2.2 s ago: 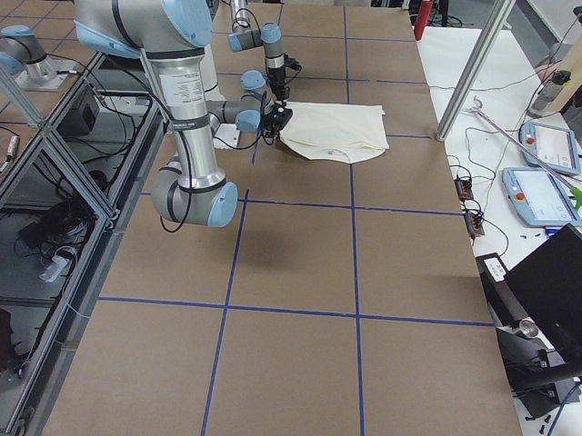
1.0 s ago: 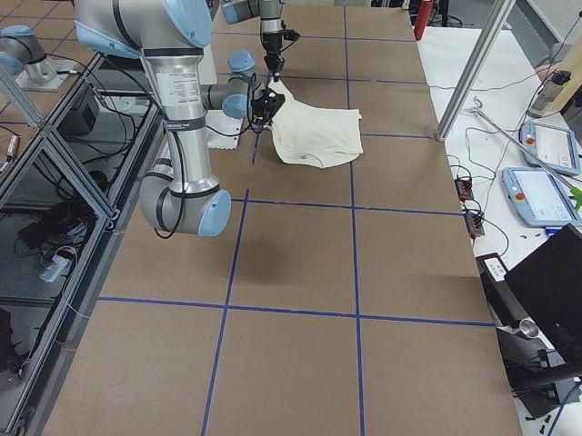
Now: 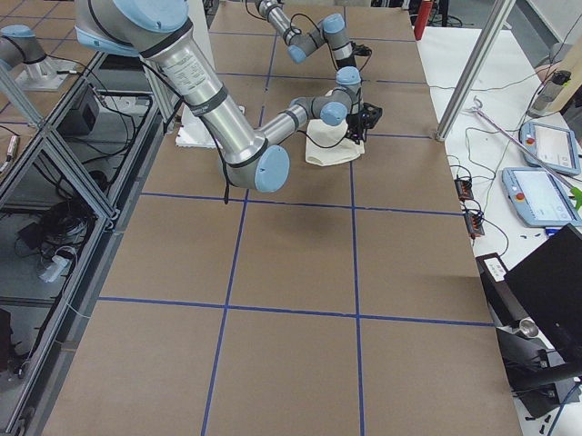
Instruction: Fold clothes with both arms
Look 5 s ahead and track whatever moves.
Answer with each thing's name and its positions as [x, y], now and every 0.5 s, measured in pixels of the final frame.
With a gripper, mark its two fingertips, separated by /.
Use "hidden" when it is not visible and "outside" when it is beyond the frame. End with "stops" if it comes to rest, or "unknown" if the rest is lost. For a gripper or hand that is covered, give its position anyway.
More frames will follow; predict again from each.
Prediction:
robot's left gripper: [357, 98]/[358, 98] [366, 87]/[374, 90] [360, 81]/[368, 83] [356, 89]/[357, 89] [346, 103]/[346, 103] [330, 107]/[330, 107] [316, 105]/[316, 105] [303, 97]/[303, 97] [313, 106]/[313, 106] [310, 118]/[310, 118] [318, 111]/[318, 111]
robot's right gripper: [361, 140]/[358, 144] [374, 134]/[367, 149] [372, 133]/[364, 148] [361, 140]/[360, 142] [358, 139]/[358, 139] [358, 137]/[358, 137] stops

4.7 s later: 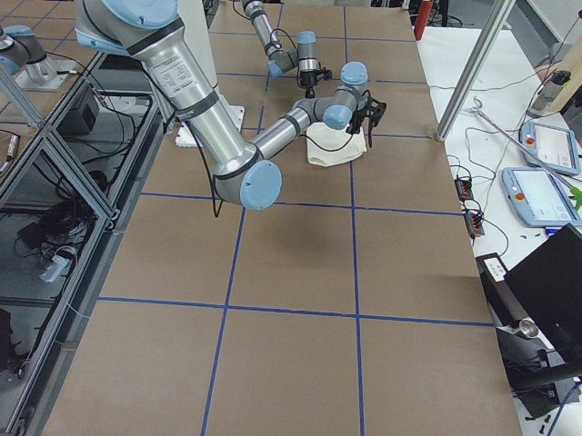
robot's left gripper: [311, 117]/[311, 117] [319, 107]/[319, 107] [317, 102]/[317, 102] [320, 81]/[320, 81] [333, 42]/[333, 42] outside outside outside outside outside outside
robot's right gripper: [357, 133]/[357, 133] [357, 133]/[357, 133] [356, 133]/[356, 133] [358, 140]/[358, 140] [365, 170]/[365, 170] [351, 235]/[350, 241] [328, 259]/[328, 283] [318, 264]/[320, 295] [316, 260]/[318, 291] [315, 258]/[318, 289] [316, 252]/[318, 283]

